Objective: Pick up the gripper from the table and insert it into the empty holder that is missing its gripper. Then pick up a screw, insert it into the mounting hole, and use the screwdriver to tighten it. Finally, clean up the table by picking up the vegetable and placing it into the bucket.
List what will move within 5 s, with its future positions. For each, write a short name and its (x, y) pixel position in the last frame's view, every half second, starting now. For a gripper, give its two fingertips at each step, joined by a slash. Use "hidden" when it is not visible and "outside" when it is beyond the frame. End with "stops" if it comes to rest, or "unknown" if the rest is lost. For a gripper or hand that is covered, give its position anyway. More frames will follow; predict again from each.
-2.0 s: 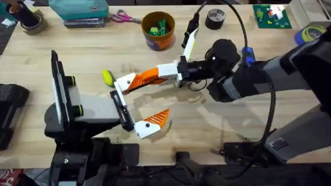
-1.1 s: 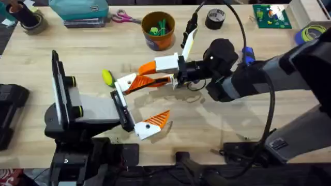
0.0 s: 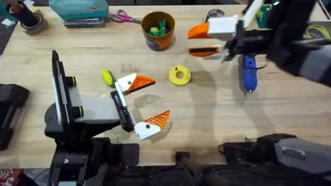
right gripper: (188, 37)/(189, 51) (193, 57)/(199, 65) (199, 78)/(209, 78) (197, 82)/(209, 81) (187, 78)/(198, 75) (173, 73)/(185, 70) (168, 74)/(180, 69) (168, 74)/(180, 68) (169, 73)/(181, 67) (170, 72)/(181, 66) (173, 71)/(179, 67)

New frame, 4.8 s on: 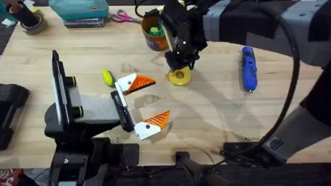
small black screw: hidden hidden hidden (179, 51) (180, 35) hidden hidden hidden hidden hidden hidden
right gripper: (171, 72)/(180, 67) (175, 69)/(178, 68) (175, 69)/(177, 67) (177, 53)/(180, 52) (179, 34)/(182, 32) (153, 49)/(157, 48) (134, 68)/(137, 67) (130, 76)/(134, 75) (130, 80)/(133, 78) (128, 81)/(131, 80) (128, 82)/(131, 80)

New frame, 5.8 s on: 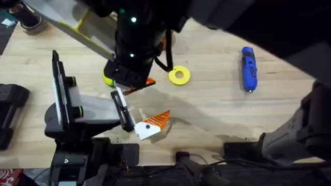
right gripper: (128, 83)/(131, 81) (128, 83)/(131, 81) (128, 83)/(131, 81) (128, 83)/(131, 81) (128, 83)/(131, 81) (127, 85)/(131, 81) (126, 91)/(132, 78) (124, 97)/(132, 75) (122, 99)/(132, 72) (133, 82)/(148, 58) (152, 77)/(164, 53)

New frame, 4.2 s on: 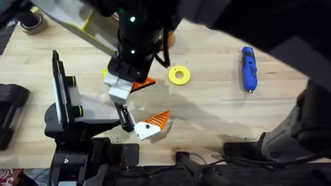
orange gripper finger: (140, 83) (140, 83) (140, 83) (140, 83) (142, 86) (144, 90) (147, 95) stops
small black screw: hidden (129, 82) (129, 82) (129, 82) (131, 85) (133, 90) (135, 95) stops
left gripper: (156, 82)/(170, 110) (156, 82)/(170, 110) (156, 82)/(170, 110) (156, 82)/(170, 110) (157, 84)/(168, 107) (159, 88)/(166, 102) (161, 92)/(163, 97) stops
right gripper: (121, 98)/(131, 71) (141, 72)/(159, 50) (159, 81)/(167, 55) (177, 89)/(176, 60) (184, 93)/(178, 62) (183, 92)/(177, 62) (182, 92)/(175, 62) (195, 59)/(203, 40) (240, 30)/(262, 26) (259, 38)/(288, 42) (244, 51)/(268, 56)

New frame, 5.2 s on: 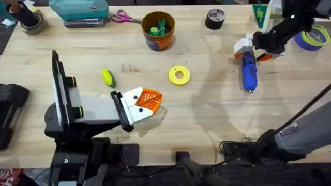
blue electric screwdriver: (249, 69) (249, 69) (250, 66) (255, 46) (209, 27) (163, 9) (136, 11) (122, 28) (111, 42) (109, 44) (107, 47)
right gripper: (235, 56)/(257, 60) (234, 61)/(255, 64) (241, 58)/(256, 60) (248, 35)/(263, 38) outside outside outside outside (97, 47)/(106, 19) (98, 53)/(103, 22) (98, 60)/(101, 26)

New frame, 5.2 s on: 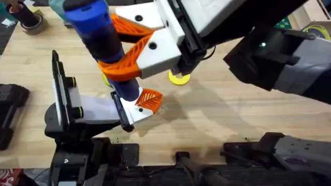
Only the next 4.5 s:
blue electric screwdriver: (106, 48) (108, 51) (109, 53) (109, 53) (110, 51) (110, 53) (111, 54) (110, 47) (110, 39) (110, 30)
right gripper: (98, 63)/(100, 27) (100, 65)/(101, 31) (101, 67)/(102, 34) (101, 67)/(102, 34) (103, 64)/(104, 32) (104, 64)/(104, 33) (104, 65)/(104, 34) (97, 49)/(101, 25) (89, 29)/(96, 12) (81, 9)/(92, 0)

